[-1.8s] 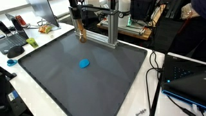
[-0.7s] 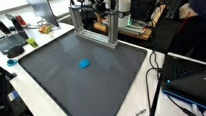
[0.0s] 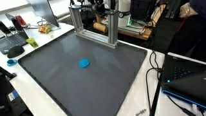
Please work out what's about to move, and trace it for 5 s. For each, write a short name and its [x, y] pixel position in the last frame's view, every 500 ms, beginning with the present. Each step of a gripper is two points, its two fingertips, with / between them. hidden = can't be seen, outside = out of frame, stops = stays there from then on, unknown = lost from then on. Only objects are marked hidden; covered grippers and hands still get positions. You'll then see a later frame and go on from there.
gripper: [94, 9]/[99, 11] [95, 10]/[100, 12] [97, 8]/[102, 10] [97, 9]/[103, 10] [98, 8]/[104, 9] [99, 7]/[109, 9] [99, 7]/[110, 9] [99, 7]/[110, 9] [99, 7]/[109, 9] stops

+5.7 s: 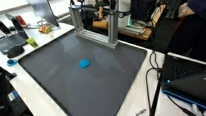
gripper: [97, 3]/[107, 5] [96, 2]/[106, 4] [94, 2]/[104, 5] outside/[103, 2] outside outside outside/[112, 1] [101, 5]/[111, 7] [101, 7]/[110, 9] [102, 4]/[111, 6] outside

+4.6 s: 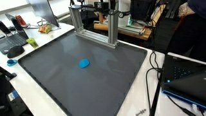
gripper: [102, 2]/[111, 4] outside outside [91, 3]/[100, 4] [94, 5]/[104, 7] [96, 4]/[105, 6] [95, 3]/[105, 5] [88, 0]/[98, 2] outside outside outside

